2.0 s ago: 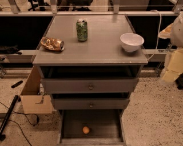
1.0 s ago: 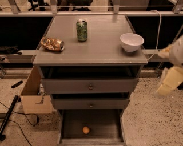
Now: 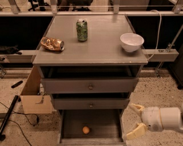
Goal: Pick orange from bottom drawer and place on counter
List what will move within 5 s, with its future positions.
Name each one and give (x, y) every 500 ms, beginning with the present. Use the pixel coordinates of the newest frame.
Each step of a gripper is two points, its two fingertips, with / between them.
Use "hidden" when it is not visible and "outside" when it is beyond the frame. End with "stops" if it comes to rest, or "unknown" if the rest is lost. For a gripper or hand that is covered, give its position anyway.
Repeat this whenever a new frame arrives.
robot gripper: (129, 106)/(124, 138) (124, 107)/(118, 139) (119, 109)/(112, 140) (111, 113)/(101, 143) (111, 112)/(99, 139) (116, 108)/(103, 133) (115, 110)/(103, 133) (110, 113)/(100, 136) (105, 117)/(96, 139) (99, 117)/(89, 139) (97, 117)/(88, 138)

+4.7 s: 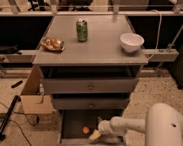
robot gripper: (98, 117)/(89, 139) (96, 117)/(87, 138) (94, 118)/(85, 138) (93, 118)/(84, 139) (92, 119)/(83, 138) (90, 118)/(81, 138) (88, 120)/(81, 135) (86, 123)/(82, 132) (85, 123)/(82, 131) stops

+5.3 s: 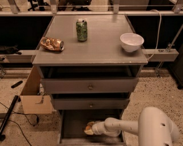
orange: (89, 129) (93, 130) (97, 130) (98, 123) (100, 113) (102, 110) (105, 102) (115, 98) (120, 101) (115, 86) (111, 72)
robot gripper: (87, 124)/(84, 131) (91, 125)/(88, 132) (94, 125)/(91, 133) (96, 117)/(92, 126) (98, 107)/(95, 117) (99, 104)/(96, 114) (101, 94)/(98, 106) (110, 90)/(106, 103) (116, 92)/(112, 104) (111, 78)/(107, 90) (106, 65)/(102, 76)

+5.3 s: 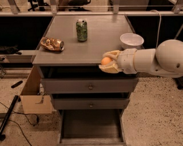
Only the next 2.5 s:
orange: (107, 62) (101, 56) (94, 49) (89, 44) stops
robot gripper: (103, 56)/(99, 66) (97, 49)/(93, 59) (91, 42)/(87, 51) (86, 38)/(82, 47) stops

